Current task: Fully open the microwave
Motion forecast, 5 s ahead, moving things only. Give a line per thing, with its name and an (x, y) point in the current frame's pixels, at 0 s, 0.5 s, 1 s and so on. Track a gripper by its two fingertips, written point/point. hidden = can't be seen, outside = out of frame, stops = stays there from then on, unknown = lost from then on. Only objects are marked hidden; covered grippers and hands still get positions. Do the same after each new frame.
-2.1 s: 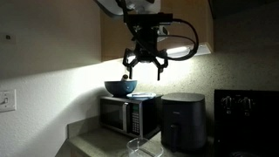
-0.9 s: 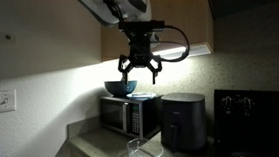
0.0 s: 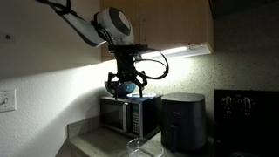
gripper: (140, 97)/(118, 100) (135, 104)/(116, 106) (135, 104)/(115, 106) (118, 114)/(100, 113) (112, 117)/(95, 116) (113, 111)/(97, 110) (113, 109)/(98, 108) (120, 107)/(106, 106) (128, 109)/(114, 108) (128, 109)/(115, 108) (128, 104)/(115, 103)

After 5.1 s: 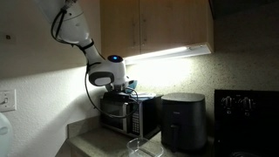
gripper: (128, 105)/(115, 103) (125, 107)/(113, 106) (125, 108)/(113, 106) (126, 107)/(114, 106) (126, 110)/(116, 108) (126, 110)/(122, 110) (126, 110)/(123, 110) (127, 111)/(119, 109) (127, 106)/(115, 104) (128, 107)/(116, 105) (131, 111)/(119, 109)

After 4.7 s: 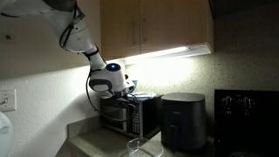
gripper: (130, 108)/(118, 106) (131, 113)/(121, 111) (127, 113)/(124, 112) (126, 114)/(123, 114) (121, 116)/(117, 115) (125, 116)/(119, 115) (125, 116)/(119, 115) (125, 116)/(119, 115) (126, 115)/(117, 114) (127, 112)/(115, 111) (125, 105)/(113, 104)

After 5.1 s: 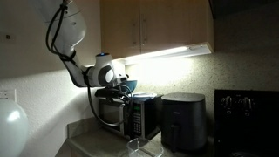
gripper: (125, 105)/(113, 104) (129, 104)/(118, 103) (134, 106)/(124, 103) (129, 107)/(119, 105) (126, 108)/(114, 107) (126, 110)/(114, 108) (122, 113)/(110, 111) (123, 113)/(110, 111) (123, 114)/(111, 112) (125, 115)/(113, 112) (125, 116)/(119, 115)

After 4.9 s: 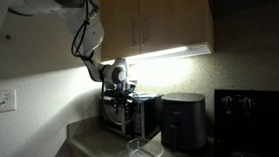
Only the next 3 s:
microwave door: (113, 116) (111, 118) (109, 119) (102, 120) (97, 122) stops
gripper: (125, 115)/(117, 114) (121, 117)/(117, 116) (112, 119)/(109, 118) (100, 121)/(97, 120) (78, 142)/(70, 139) stops

